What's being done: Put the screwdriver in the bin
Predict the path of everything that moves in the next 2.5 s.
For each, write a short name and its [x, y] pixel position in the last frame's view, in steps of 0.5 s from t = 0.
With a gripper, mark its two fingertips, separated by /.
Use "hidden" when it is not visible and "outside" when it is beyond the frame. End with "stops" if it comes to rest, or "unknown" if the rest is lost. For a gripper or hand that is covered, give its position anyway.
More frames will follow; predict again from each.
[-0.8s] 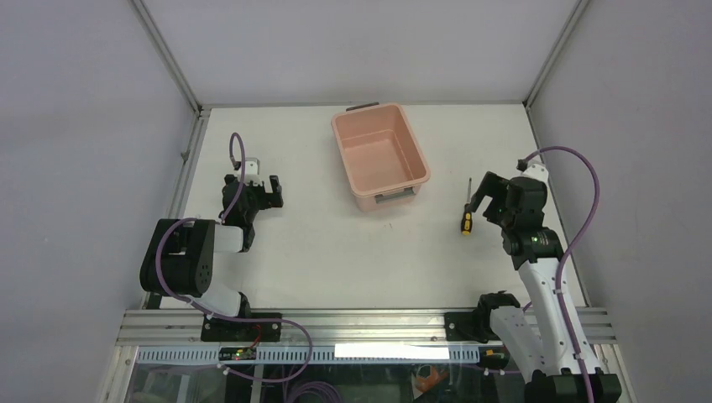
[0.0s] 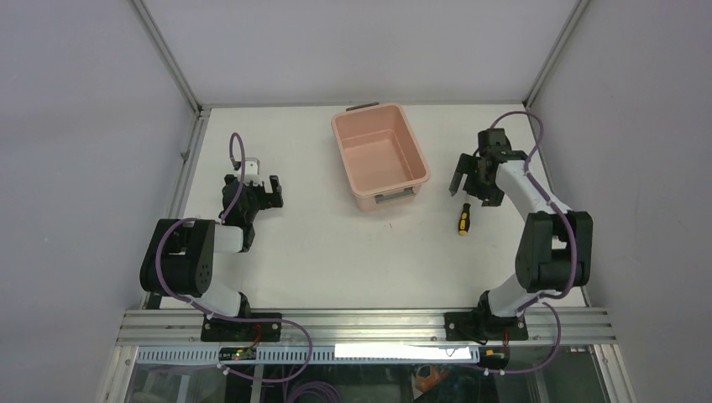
black and yellow screwdriver: [467, 208] [467, 207] [473, 171] [446, 156] [399, 166] [368, 174]
right gripper: [452, 194]/[484, 205] [456, 214]/[472, 220] [465, 186]/[475, 190] [441, 172]/[451, 175] [399, 178]/[407, 181] [370, 183]/[379, 185]

